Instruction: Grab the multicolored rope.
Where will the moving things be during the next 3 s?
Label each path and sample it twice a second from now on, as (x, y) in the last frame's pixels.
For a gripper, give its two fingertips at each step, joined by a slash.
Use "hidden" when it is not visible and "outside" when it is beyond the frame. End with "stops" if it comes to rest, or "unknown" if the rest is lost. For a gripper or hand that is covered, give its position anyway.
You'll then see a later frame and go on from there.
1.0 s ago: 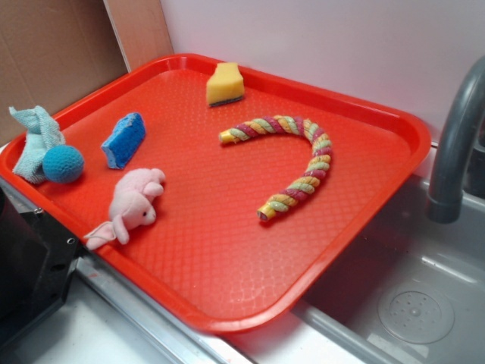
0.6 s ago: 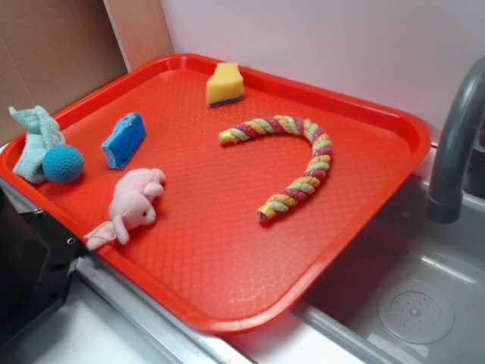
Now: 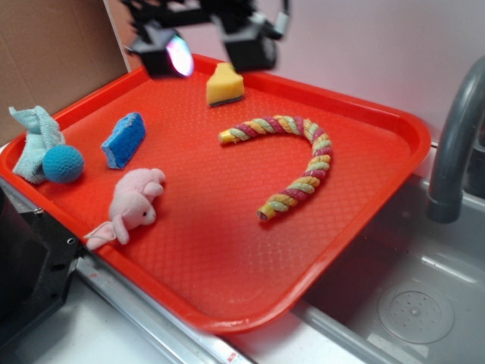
multicolored rope: (315, 144) (315, 144) (315, 144) (268, 106) (221, 67) (201, 46) (201, 36)
robot's right gripper: (182, 84)/(246, 77) (255, 150)/(316, 155) (288, 210)/(341, 220) (228, 227)/(250, 237) (140, 107)/(156, 115) outside outside

